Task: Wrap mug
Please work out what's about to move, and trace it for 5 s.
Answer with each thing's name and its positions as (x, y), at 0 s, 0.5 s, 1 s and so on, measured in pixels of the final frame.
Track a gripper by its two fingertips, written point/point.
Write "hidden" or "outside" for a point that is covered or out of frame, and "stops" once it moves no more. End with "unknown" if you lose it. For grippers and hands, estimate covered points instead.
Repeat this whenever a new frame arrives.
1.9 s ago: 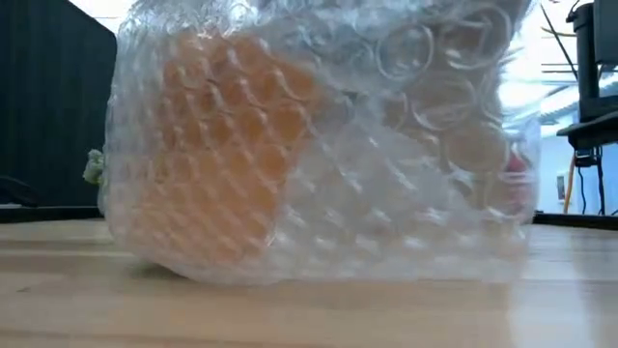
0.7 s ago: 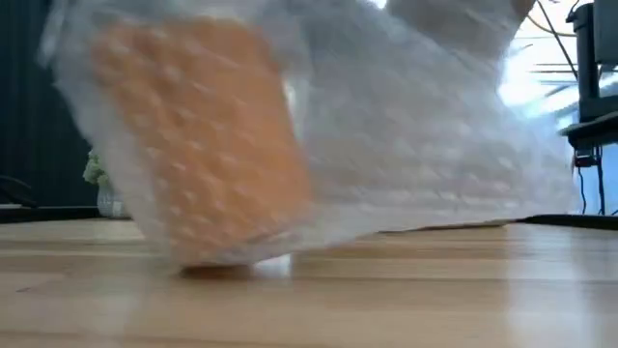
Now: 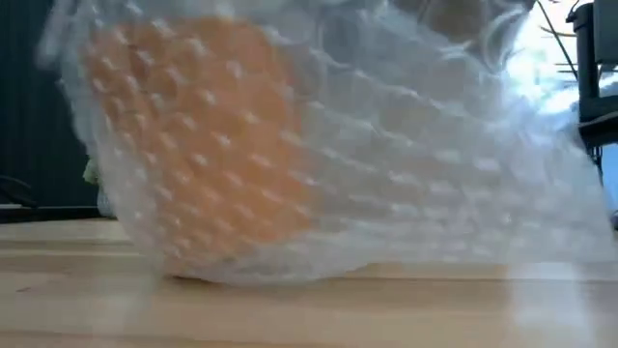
orange mug: (203, 141) (224, 145) (247, 155) (248, 157) (247, 157) (250, 155) (255, 152) (275, 153) (287, 155) stops
clear bubble wrap: (326, 130) (326, 130) (342, 141) (344, 143) (344, 143) (350, 145) (359, 149) (373, 150) (381, 150) stops

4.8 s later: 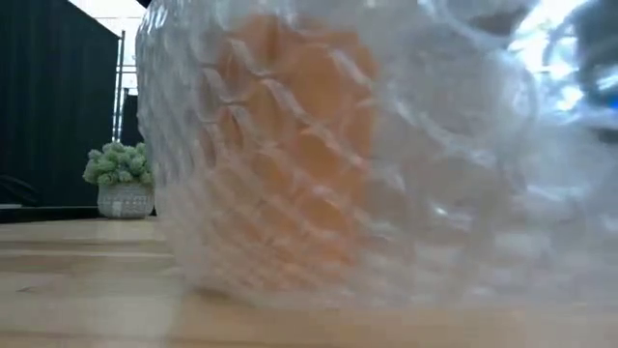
orange mug: (287, 155) (286, 155) (286, 155) (286, 155) (286, 155) (289, 155) (293, 155) (298, 154) (303, 152) (307, 151) hidden
clear bubble wrap: (381, 150) (381, 150) (381, 150) (381, 150) (382, 150) (387, 152) (392, 154) (395, 155) (398, 155) (400, 155) hidden
right gripper: outside outside outside outside outside outside (301, 14)/(323, 23) (312, 13)/(334, 23) (329, 12)/(352, 22) (343, 12)/(365, 21) outside

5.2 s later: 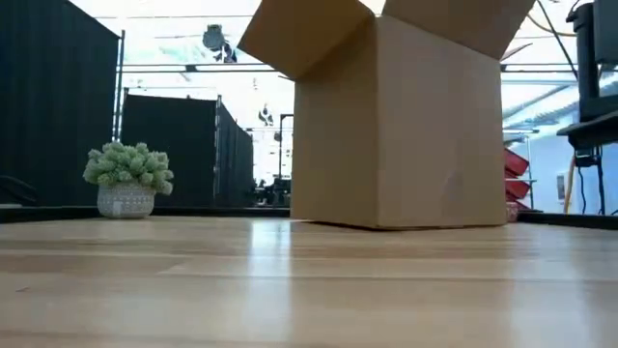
left gripper: outside outside (218, 29)/(225, 19) (240, 48)/(247, 40) (245, 53)/(251, 44) (247, 55)/(254, 46) (247, 55)/(254, 46) (246, 56)/(253, 47) (245, 57)/(252, 48) (244, 59)/(252, 50) (251, 60)/(258, 51)
right gripper: outside outside outside outside outside outside (372, 18)/(381, 16) (385, 23)/(391, 21) (424, 33)/(424, 24) (463, 43)/(456, 26) (488, 69)/(480, 96)

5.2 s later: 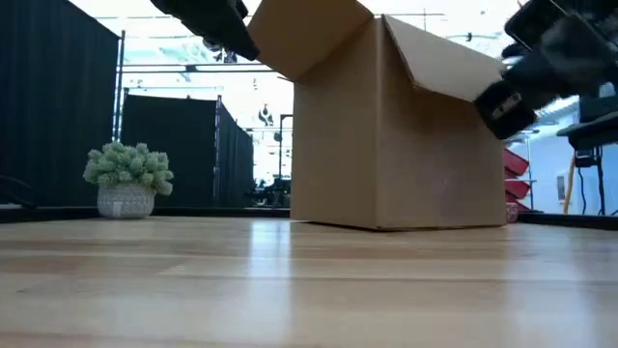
left gripper: (253, 61)/(260, 52) (255, 65)/(262, 58) (233, 51)/(243, 36) (211, 37)/(224, 15) (174, 17)/(166, 46) (142, 26)/(123, 92) (132, 55)/(112, 115) (131, 67)/(110, 122) stops
right gripper: (502, 75)/(496, 135) (474, 97)/(496, 140) (485, 89)/(505, 134) (496, 81)/(514, 128) (500, 77)/(518, 126) stops

